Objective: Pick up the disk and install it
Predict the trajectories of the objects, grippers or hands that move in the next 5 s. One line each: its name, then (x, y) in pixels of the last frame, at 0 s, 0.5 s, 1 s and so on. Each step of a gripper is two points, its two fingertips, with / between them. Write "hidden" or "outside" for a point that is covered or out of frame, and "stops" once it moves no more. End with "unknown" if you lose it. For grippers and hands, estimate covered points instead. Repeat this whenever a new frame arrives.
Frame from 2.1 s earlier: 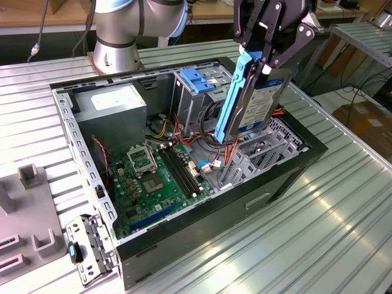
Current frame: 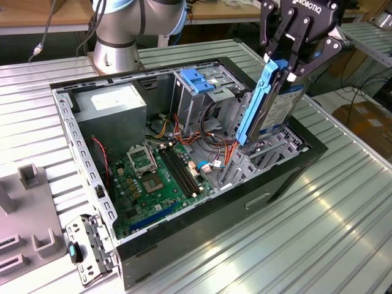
hard disk in blue caddy: (272, 102) (273, 103) (275, 104) (276, 105) (277, 107) (277, 107) (276, 109) (275, 110) stops
gripper: (270, 80)/(282, 90) (273, 80)/(285, 90) (275, 83)/(287, 92) (273, 86)/(285, 96) (273, 87)/(285, 97) (273, 88)/(284, 98) (272, 90)/(283, 99) (272, 91)/(283, 101) (271, 92)/(283, 102) stops

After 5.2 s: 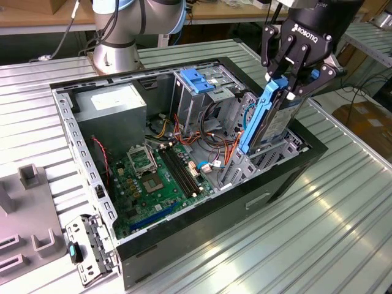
hard disk in blue caddy: (274, 113) (274, 114) (274, 114) (273, 115) (273, 115) (269, 125) (257, 149) (252, 159) stops
gripper: (270, 95)/(281, 105) (270, 96)/(281, 106) (269, 97)/(280, 107) (269, 98)/(280, 108) (269, 98)/(280, 108) (269, 98)/(280, 108) (267, 97)/(281, 109) (267, 97)/(281, 109) (268, 101)/(279, 111) (275, 109)/(276, 110) (277, 116)/(277, 116)

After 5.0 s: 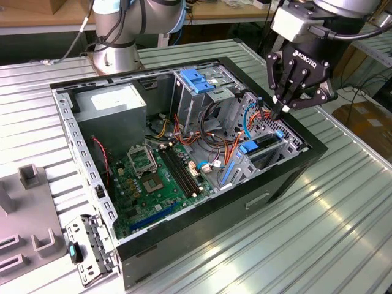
gripper: (277, 116)/(277, 116) (276, 122)/(277, 122) (275, 125)/(275, 126) (275, 126)/(275, 126) (275, 126)/(275, 126) (275, 126)/(275, 126) (280, 124)/(280, 124) (282, 123)/(282, 124) stops

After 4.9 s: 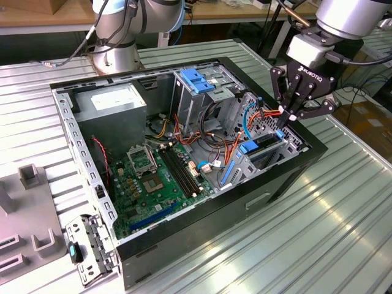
gripper: (283, 123)/(283, 123) (284, 122)/(284, 122) (284, 121)/(285, 121) (285, 121)/(285, 121) (285, 121)/(285, 121) (285, 121)/(285, 121) (285, 121)/(286, 121) (286, 119)/(287, 119) (287, 118)/(287, 118) stops

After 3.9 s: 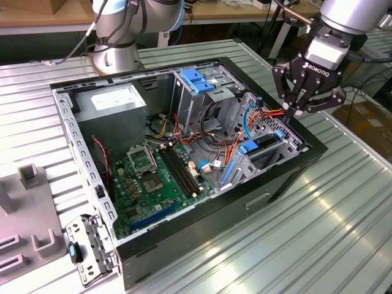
gripper: (287, 118)/(287, 118) (287, 117)/(288, 117) (289, 116)/(289, 116) (290, 113)/(290, 113) (290, 110)/(290, 110) (291, 109)/(292, 109) (290, 107)/(293, 108) (285, 103)/(292, 106) (281, 103)/(291, 107) (281, 105)/(290, 108) (280, 106)/(290, 108)

